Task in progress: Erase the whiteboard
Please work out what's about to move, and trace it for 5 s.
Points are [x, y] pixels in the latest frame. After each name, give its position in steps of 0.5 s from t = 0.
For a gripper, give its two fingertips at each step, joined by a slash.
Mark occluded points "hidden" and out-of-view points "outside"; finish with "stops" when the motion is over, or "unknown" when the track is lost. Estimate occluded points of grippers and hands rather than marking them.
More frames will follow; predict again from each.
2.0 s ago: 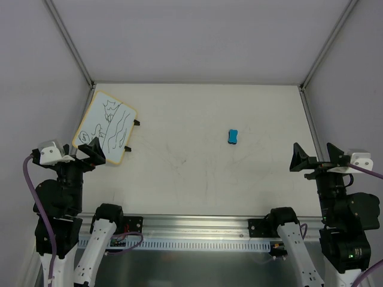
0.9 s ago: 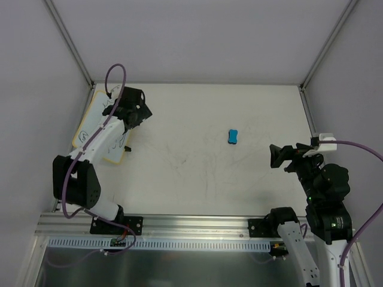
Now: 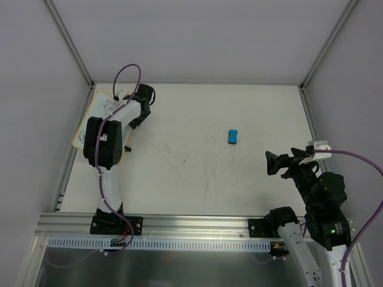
yellow-framed whiteboard: [106, 127] [106, 127] [110, 123] [128, 115] [149, 113] stops
wire stand with black feet: [116, 130] [116, 130] [119, 126] [135, 121] [154, 120] stops
robot's left gripper: [133, 125]/[141, 117] [136, 124]/[140, 120] [138, 122]/[140, 121] [160, 122]/[162, 121] [177, 129]/[187, 125] [172, 108]/[191, 103] [119, 101]/[137, 96] [108, 122]/[122, 117] [118, 121]/[125, 119] [125, 122]/[127, 121] [127, 121]/[127, 121]
robot's right gripper: [267, 151]/[290, 148] [266, 152]/[289, 149] [266, 152]/[290, 148] [268, 152]/[293, 149] [270, 152]/[294, 149] [270, 152]/[294, 149] [261, 156]/[284, 150] [249, 164]/[268, 154] [242, 171]/[259, 156] stops

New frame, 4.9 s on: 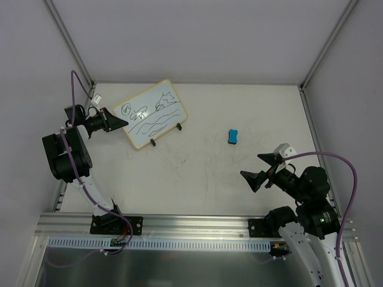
yellow-framed whiteboard: [151, 114] [146, 108] [143, 99] [159, 109] [170, 128] [174, 139] [175, 141] [174, 141] stops
blue eraser: [233, 136] [233, 136] [233, 136] [233, 136] [233, 136] [233, 136] [233, 136] [231, 140] [212, 145] [205, 146] [201, 144]
robot's left gripper: [127, 122]/[127, 122] [125, 115]/[125, 115] [124, 110]/[124, 110] [142, 115]/[142, 115] [150, 140]/[150, 140] [153, 147]/[153, 147] stops
robot's right gripper: [240, 171]/[256, 156] [240, 172]/[256, 156] [239, 171]/[255, 156] [242, 147]/[260, 145] [235, 133]/[251, 134] [229, 134]/[241, 134] [229, 135]/[239, 136] [230, 136]/[234, 136] [211, 144]/[215, 143] [200, 147]/[204, 146] [199, 143]/[204, 142]

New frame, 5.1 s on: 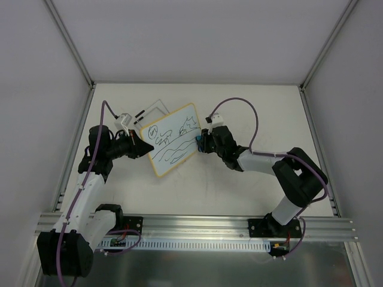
blue eraser: [200, 143] [196, 148] [184, 156] [176, 160] [184, 158] [178, 163] [173, 163] [186, 154] [196, 149] [187, 155] [181, 159]
robot's right gripper: [199, 143]/[203, 141] [194, 147]/[198, 146] [182, 156]/[186, 155] [169, 161]/[172, 159] [187, 156]/[190, 155] [176, 163]/[180, 161] [171, 164]/[174, 162] [183, 154]/[187, 153] [194, 148]/[198, 147] [183, 158]/[187, 156] [177, 161]/[180, 159]

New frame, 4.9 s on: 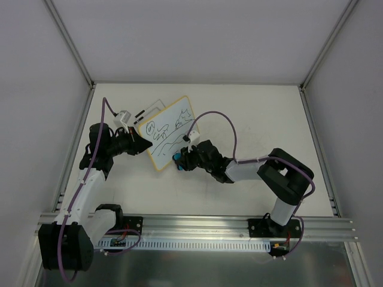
blue eraser: [178, 161] [190, 151] [191, 150] [170, 154] [170, 151] [185, 148] [164, 153] [165, 155] [175, 153] [166, 152] [156, 154]
robot's right gripper: [176, 162]/[179, 160] [187, 151]/[190, 149] [188, 150]/[192, 149] [164, 154]/[167, 151] [167, 153]/[171, 151] [186, 147]/[190, 146] [164, 156]/[168, 154] [151, 158]/[154, 155] [178, 152]/[182, 151] [165, 153]/[169, 151] [153, 156]/[157, 152]

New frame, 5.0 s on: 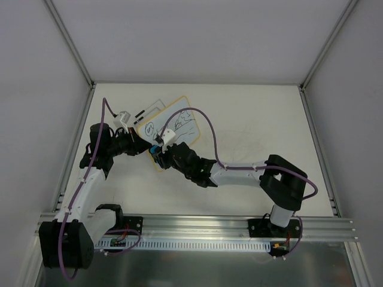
blue eraser: [156, 154] [156, 158] [159, 166] [176, 152] [189, 141] [174, 149] [163, 151] [186, 140] [198, 138] [198, 137] [199, 133]
robot's right gripper: [153, 156]/[157, 152] [155, 160]/[159, 157] [158, 169]/[161, 165] [174, 154]/[178, 152] [187, 141]/[191, 140] [171, 150]/[175, 148] [163, 151]/[166, 148] [184, 140]/[188, 138] [198, 137]/[201, 137] [193, 138]/[197, 137] [194, 133]/[197, 133]

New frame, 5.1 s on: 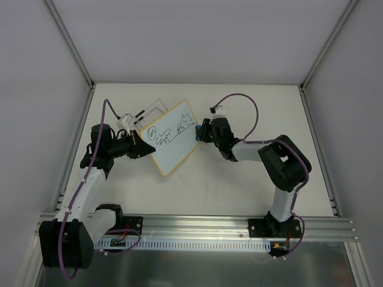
yellow-framed whiteboard: [171, 138] [172, 139] [170, 137] [173, 140] [174, 142] stops
blue eraser: [199, 133] [204, 133] [193, 134] [202, 132] [203, 131] [200, 127] [196, 124] [199, 131] [197, 129] [192, 123] [199, 126]
robot's right gripper: [198, 132]/[202, 132] [202, 132]/[206, 132] [190, 134]/[194, 132] [198, 131]/[202, 130] [203, 132]/[207, 132] [192, 121]/[196, 120] [191, 119]/[195, 118] [198, 133]/[201, 131] [196, 131]/[200, 130] [184, 117]/[187, 116] [198, 127]/[202, 127]

